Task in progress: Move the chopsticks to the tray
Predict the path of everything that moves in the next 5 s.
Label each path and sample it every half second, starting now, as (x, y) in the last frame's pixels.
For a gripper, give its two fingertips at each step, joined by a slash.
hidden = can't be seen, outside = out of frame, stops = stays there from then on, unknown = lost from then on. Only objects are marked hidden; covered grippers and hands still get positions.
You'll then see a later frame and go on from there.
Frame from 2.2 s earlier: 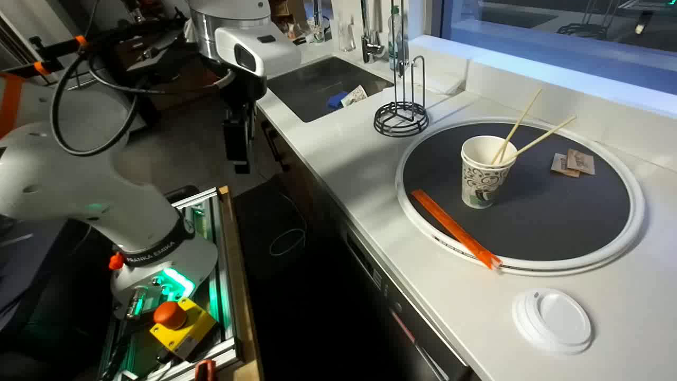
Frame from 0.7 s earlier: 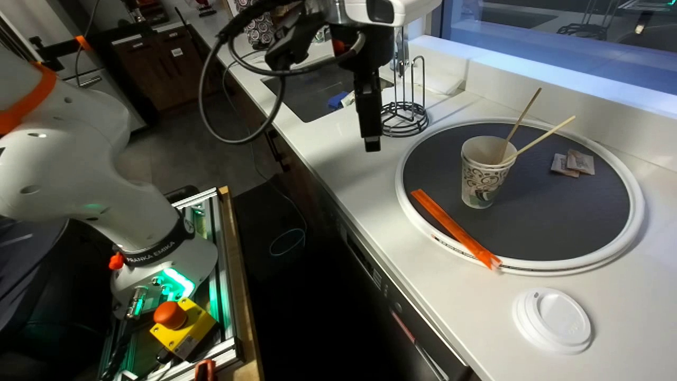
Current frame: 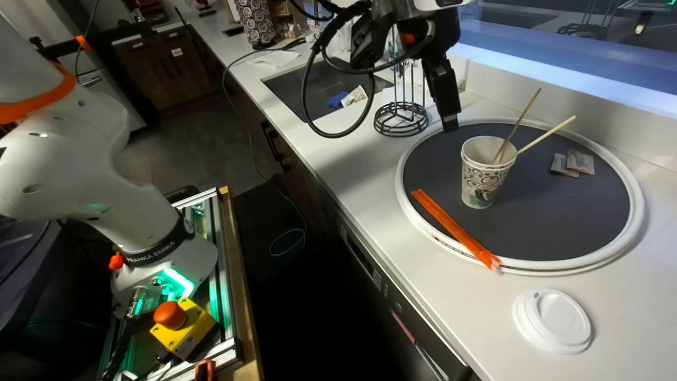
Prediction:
wooden chopstick: (519, 152) (519, 152) (519, 152) (519, 152) (519, 152) (519, 152) (519, 152) (519, 152) (510, 146) (508, 143) (513, 134)
gripper: (452, 130)/(441, 103) (472, 132)/(459, 106) (483, 135)/(467, 110) (508, 141)/(489, 118) (521, 148)/(501, 125) (522, 152)/(504, 129) (523, 156)/(504, 132) (525, 157)/(507, 133) (521, 153)/(512, 143) (517, 149)/(516, 147) (522, 140)/(521, 139)

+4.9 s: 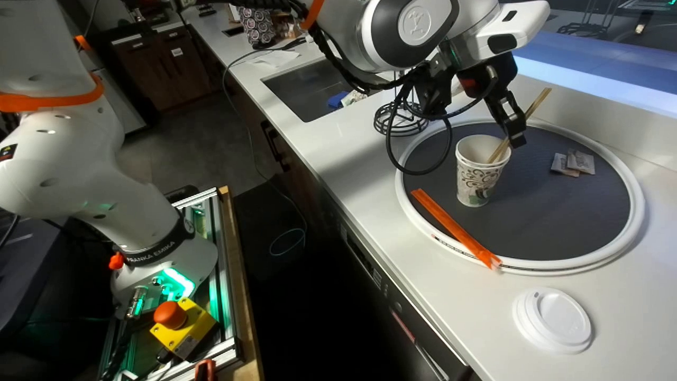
wooden chopstick: (507, 140) (523, 110) (545, 64) (502, 54) (479, 67) (466, 92) (453, 116) (453, 132) (453, 144) (453, 157) (460, 165)
wooden chopstick: (509, 142) (525, 111) (547, 65) (503, 55) (480, 68) (467, 93) (454, 117) (454, 132) (454, 145) (456, 159) (476, 177)
gripper: (519, 146)/(518, 144) (537, 115)/(536, 113) (564, 62)/(562, 60) (534, 44)/(532, 43) (464, 77)/(463, 76) (458, 103)/(457, 101) (462, 123)/(460, 121) (462, 138)/(461, 136) (460, 147)/(459, 146) (464, 153)/(459, 148) (472, 157)/(455, 142)

